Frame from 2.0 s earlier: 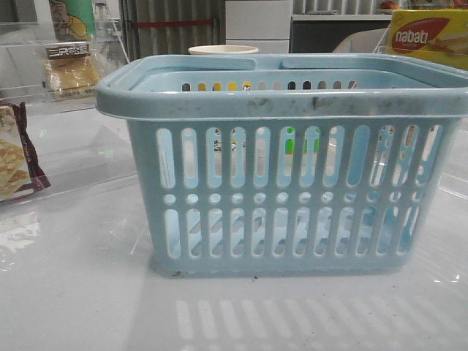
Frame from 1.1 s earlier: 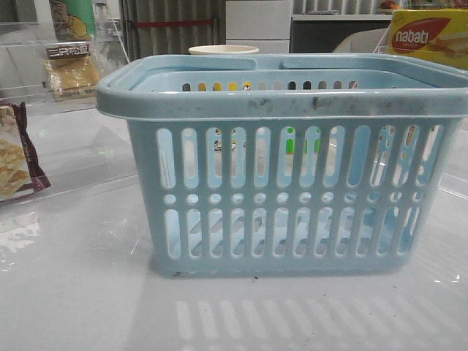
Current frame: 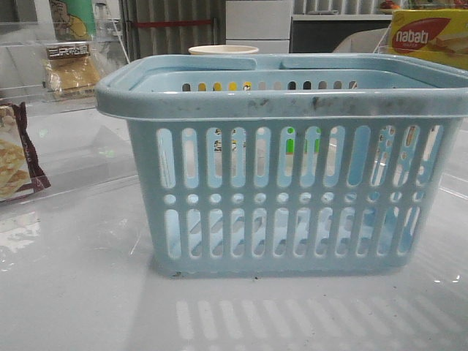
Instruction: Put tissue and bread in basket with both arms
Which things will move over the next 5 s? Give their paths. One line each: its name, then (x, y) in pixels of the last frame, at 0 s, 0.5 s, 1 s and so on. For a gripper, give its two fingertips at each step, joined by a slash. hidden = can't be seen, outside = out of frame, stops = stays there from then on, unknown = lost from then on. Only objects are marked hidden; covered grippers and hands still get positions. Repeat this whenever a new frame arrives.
black tissue pack: hidden hidden hidden hidden hidden hidden hidden (347, 28) (361, 153) (368, 208) (368, 208)

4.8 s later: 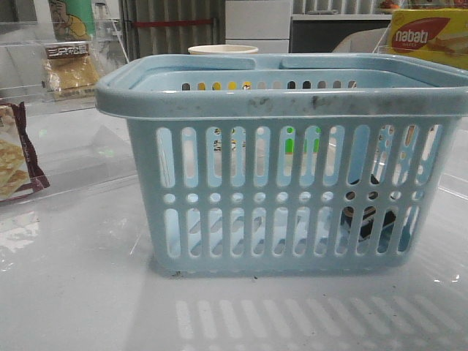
bread in clear wrapper: (71, 70) (71, 70) (71, 70) (71, 70) (71, 70) (72, 70) (68, 3) (211, 5) (260, 91) (225, 189) (214, 195)
left gripper: outside outside outside (18, 65)/(73, 61) (38, 69)/(74, 63) (59, 72)/(74, 65) outside outside outside (233, 29)/(280, 38) outside

